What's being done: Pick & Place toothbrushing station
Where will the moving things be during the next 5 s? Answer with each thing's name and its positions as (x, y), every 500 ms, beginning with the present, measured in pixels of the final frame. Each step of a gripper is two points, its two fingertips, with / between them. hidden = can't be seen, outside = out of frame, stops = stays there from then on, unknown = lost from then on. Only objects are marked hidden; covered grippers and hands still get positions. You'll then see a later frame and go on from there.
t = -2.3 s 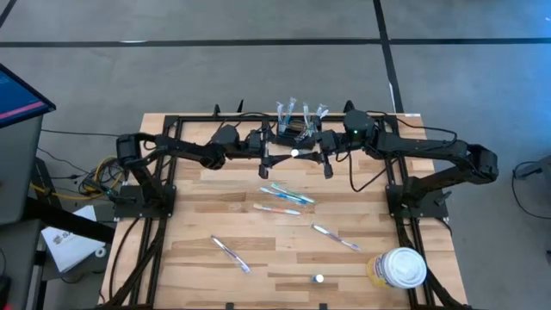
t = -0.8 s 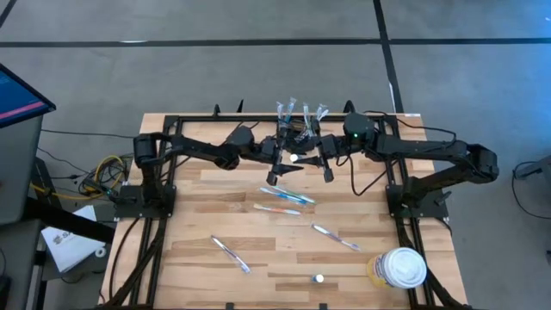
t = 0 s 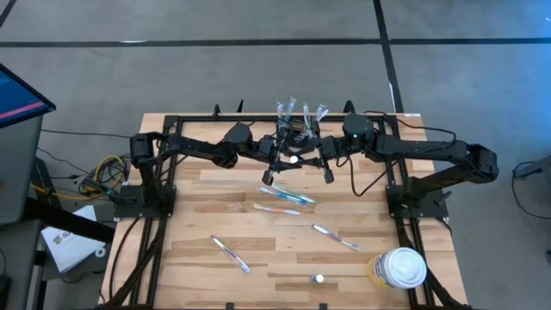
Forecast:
teal toothpaste tube with white cap: (295, 159) (294, 153) (293, 145) (294, 132) (296, 121) (296, 120) (295, 122) (295, 124) stops
robot's left gripper: (304, 162)/(302, 168) (303, 155)/(302, 160) (301, 144)/(300, 148) (300, 128)/(300, 133) (304, 117)/(306, 121) (303, 119)/(305, 122) (303, 120)/(304, 123) (299, 121)/(301, 124) stops
robot's right gripper: (294, 160)/(292, 155) (295, 153)/(293, 143) (297, 145)/(296, 138) stops

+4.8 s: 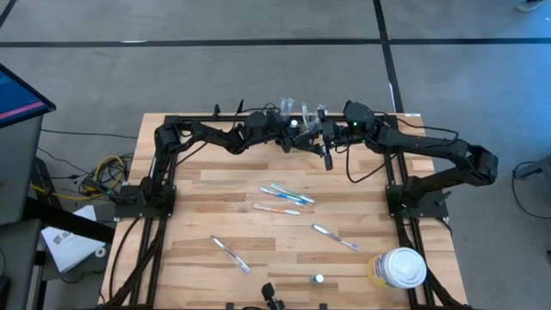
teal toothpaste tube with white cap: (294, 127) (294, 127) (294, 127) (295, 135) (295, 139) stops
robot's left gripper: (297, 124)/(299, 127) (296, 124)/(298, 127) (297, 124)/(299, 127) (297, 123)/(299, 127) (297, 122)/(299, 126) (300, 122)/(302, 126) (301, 130)/(303, 135) (292, 154)/(292, 159) (286, 189)/(285, 195) (287, 205)/(285, 211) (287, 205)/(285, 211)
robot's right gripper: (297, 147)/(296, 140) (297, 147)/(296, 141) (297, 148)/(296, 141) (297, 148)/(296, 141) (297, 148)/(296, 141) (298, 149)/(297, 143) (300, 165)/(299, 159) (308, 203)/(304, 196) (314, 229)/(311, 222) (323, 256)/(321, 249) (321, 267)/(319, 260)

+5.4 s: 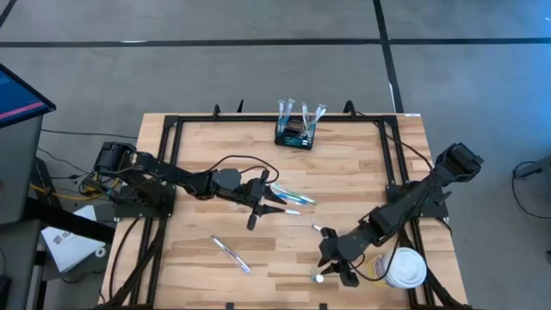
teal toothpaste tube with white cap: (317, 278) (317, 278) (317, 278) (317, 278) (317, 278) hidden hidden hidden hidden hidden (301, 166)
robot's right gripper: (322, 275)/(319, 268) (320, 281)/(319, 279) (322, 279)/(321, 277) (322, 283)/(320, 273) (321, 285)/(319, 272) (321, 284)/(319, 273) (317, 281)/(315, 275) (314, 276)/(313, 271) (307, 252)/(306, 247) (306, 219)/(306, 214) (303, 178)/(304, 173)

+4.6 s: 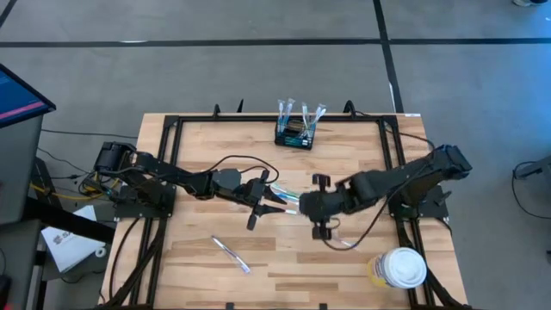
teal toothpaste tube with white cap: hidden (301, 166) (300, 134) (300, 125) (296, 127) (294, 128) stops
robot's left gripper: (287, 205)/(285, 211) (287, 203)/(286, 209) (287, 200)/(286, 206) (287, 197)/(286, 203) (287, 197)/(286, 203) (287, 193)/(286, 199) stops
robot's right gripper: (305, 212)/(306, 206) (302, 170)/(303, 165) (302, 135)/(304, 131) (302, 125)/(303, 121) (297, 126)/(298, 123) (296, 125)/(297, 122) (294, 130)/(295, 127) (295, 131)/(296, 128) (294, 132)/(295, 128) stops

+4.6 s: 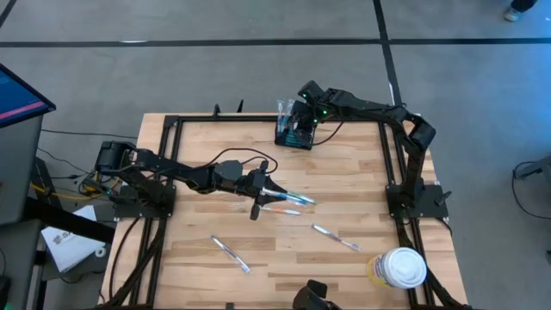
robot's right gripper: (294, 134)/(296, 130) (294, 136)/(296, 129) (293, 135)/(296, 126) (296, 139)/(299, 132) (296, 148)/(297, 141) (296, 142)/(297, 136) (298, 144)/(299, 139) (306, 170)/(306, 164) (307, 195)/(307, 190) (310, 201)/(311, 198) (311, 206)/(312, 203)

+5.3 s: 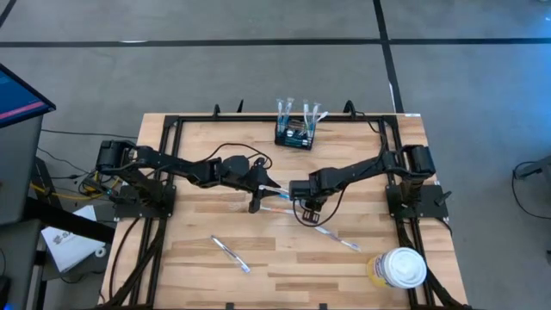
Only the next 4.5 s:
wrapped pale green toothbrush: (286, 192) (286, 192) (286, 191) (286, 191) (285, 190) (285, 189) (285, 189) (285, 189) (282, 181) (292, 149)
robot's left gripper: (281, 188)/(280, 194) (281, 188)/(280, 194) (281, 188)/(280, 193) (281, 188)/(280, 193) (281, 187)/(280, 192) (281, 186)/(280, 192) (281, 186)/(280, 192) (281, 186)/(280, 192) (280, 180)/(280, 186) (273, 155)/(274, 161)
robot's right gripper: (312, 204)/(313, 201) (312, 203)/(312, 202) (313, 202)/(313, 200) (314, 200)/(315, 197) (311, 199)/(312, 193) (310, 197)/(311, 190) (313, 199)/(315, 192) (315, 197)/(315, 196) (315, 191)/(315, 191) (314, 159)/(314, 159)

